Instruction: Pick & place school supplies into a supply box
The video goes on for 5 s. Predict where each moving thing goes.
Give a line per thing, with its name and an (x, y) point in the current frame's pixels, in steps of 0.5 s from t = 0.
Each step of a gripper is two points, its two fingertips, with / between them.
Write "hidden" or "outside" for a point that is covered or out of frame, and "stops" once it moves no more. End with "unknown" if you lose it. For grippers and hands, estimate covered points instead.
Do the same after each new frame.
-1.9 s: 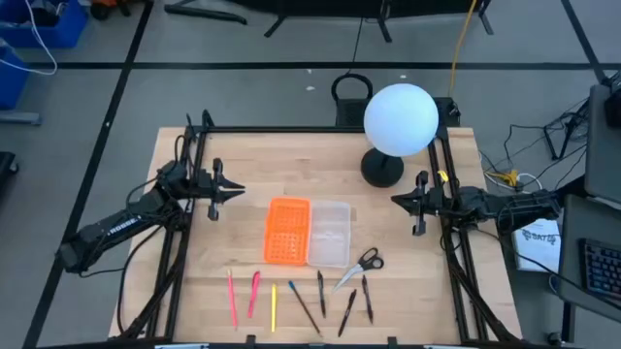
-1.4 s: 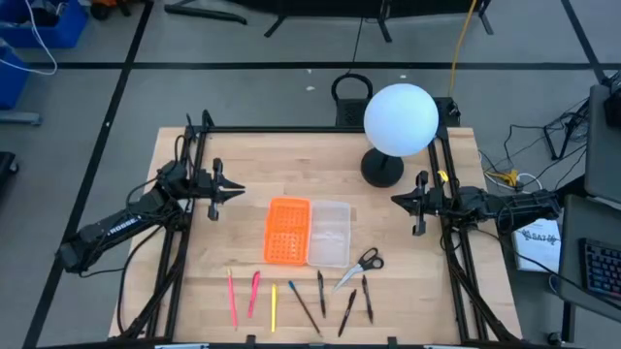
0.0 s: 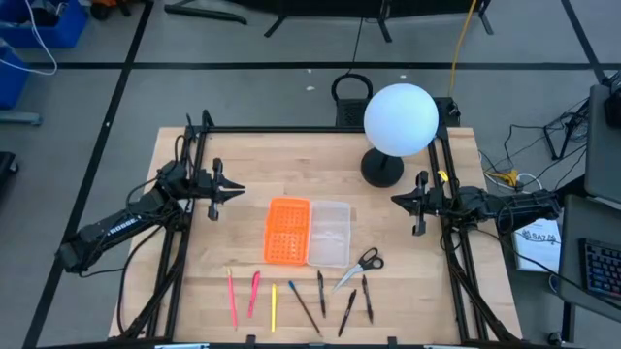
robot's left gripper: (245, 188)/(245, 192) (245, 188)/(245, 192) (245, 188)/(245, 192) (245, 186)/(245, 190) (245, 182)/(244, 185) (239, 188)/(239, 188) (253, 224)/(253, 224) (235, 265)/(236, 265) (226, 265)/(234, 268) (221, 267)/(236, 271) (221, 272)/(236, 276)

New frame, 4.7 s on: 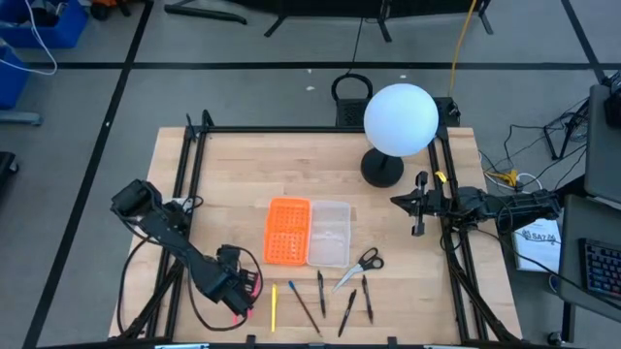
pink pencil: (232, 300) (233, 300) (235, 300) (232, 289) (266, 253) (312, 235) (317, 233) (322, 232) (321, 234) stops
robot's left gripper: (220, 271)/(236, 276) (224, 273)/(238, 277) (230, 273)/(235, 275) (236, 265)/(237, 265) (279, 229)/(280, 230) (330, 217)/(331, 217) (335, 211)/(336, 211) (330, 208)/(331, 208) (328, 215)/(329, 215) (325, 216)/(331, 218) (324, 217)/(332, 221)

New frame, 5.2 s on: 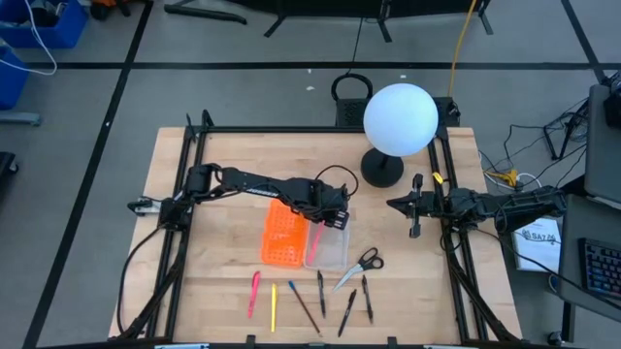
pink pencil: (317, 238) (322, 243) (324, 246) (324, 246) (324, 246) (325, 246) (325, 246) (324, 249) (332, 247) (347, 241) (348, 239)
clear supply box with orange lid: (306, 235) (304, 238) (304, 238) (304, 238) (304, 238) (304, 238) (304, 238) (302, 240) (309, 240) (322, 239) (325, 238)
robot's left gripper: (323, 218)/(332, 221) (321, 215)/(330, 220) (321, 215)/(324, 219) (310, 214)/(311, 215) (299, 220)/(308, 228) (303, 220)/(314, 229) (302, 221)/(311, 227) (306, 224)/(307, 224) (319, 224)/(320, 224) (324, 224)/(325, 224) (322, 223)/(331, 223)

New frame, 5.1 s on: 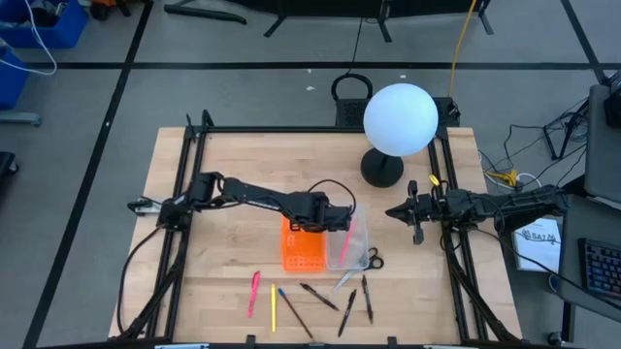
pink pencil: (347, 239) (343, 238) (343, 238) (343, 238) (343, 238) (341, 239) (332, 239) (331, 239) stops
clear supply box with orange lid: (325, 238) (325, 238) (325, 238) (325, 238) (325, 238) (323, 238) (319, 238) (317, 238) stops
robot's left gripper: (322, 223)/(332, 223) (301, 176)/(312, 182) (301, 196)/(301, 197) (295, 224)/(295, 225) (293, 227)/(293, 227) (292, 227)/(292, 228) (292, 227)/(292, 228) (292, 227)/(292, 228) (298, 213)/(299, 216) (285, 161)/(286, 163) (288, 156)/(291, 159)
robot's right gripper: (385, 213)/(385, 213) (385, 213)/(385, 213) (385, 220)/(385, 220) (385, 230)/(385, 230) (373, 224)/(373, 224) (363, 223)/(363, 223) (357, 221)/(357, 221) (354, 221)/(354, 221) (360, 224)/(360, 224) (355, 228)/(355, 228) (351, 223)/(351, 223)

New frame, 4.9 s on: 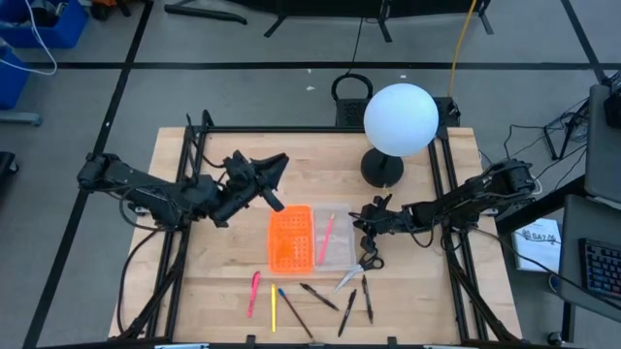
black pen: (368, 299) (368, 299) (368, 299) (368, 299) (368, 299) hidden (368, 299) hidden hidden hidden (359, 280)
robot's left gripper: (285, 153)/(288, 156) (289, 167)/(292, 171) (258, 132)/(262, 135) (274, 169)/(276, 172) (272, 183)/(273, 186) (272, 178)/(274, 182) (273, 178)/(274, 182) (273, 181)/(275, 185) (273, 182)/(275, 186) (274, 184)/(275, 188) (275, 191)/(276, 196)
robot's right gripper: (351, 224)/(351, 224) (351, 222)/(351, 222) (351, 231)/(351, 231) (378, 216)/(378, 216) (385, 229)/(385, 229) (374, 281)/(374, 281) (361, 301)/(361, 301) (364, 300)/(373, 295) (370, 301)/(377, 298) (373, 298)/(374, 297) (374, 297)/(375, 296)

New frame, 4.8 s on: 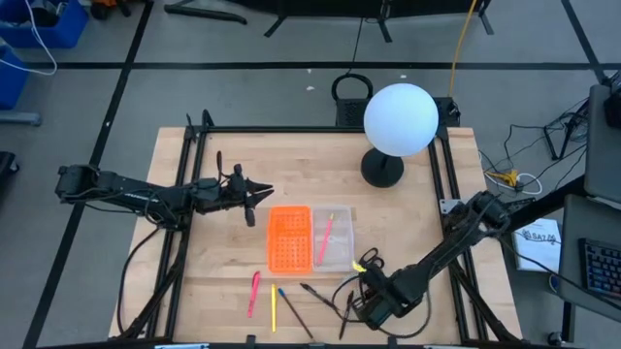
black pen: (364, 296) (352, 257) (328, 227) (334, 228) (336, 230) (336, 232) stops
robot's right gripper: (373, 297)/(375, 297) (352, 258)/(353, 257) (326, 229)/(327, 229) (335, 232)/(336, 232) (335, 232)/(336, 232) (337, 230)/(338, 230) (335, 238)/(336, 237) (331, 238)/(337, 235) (326, 217)/(330, 211) (345, 208)/(345, 207) (367, 212)/(367, 212)

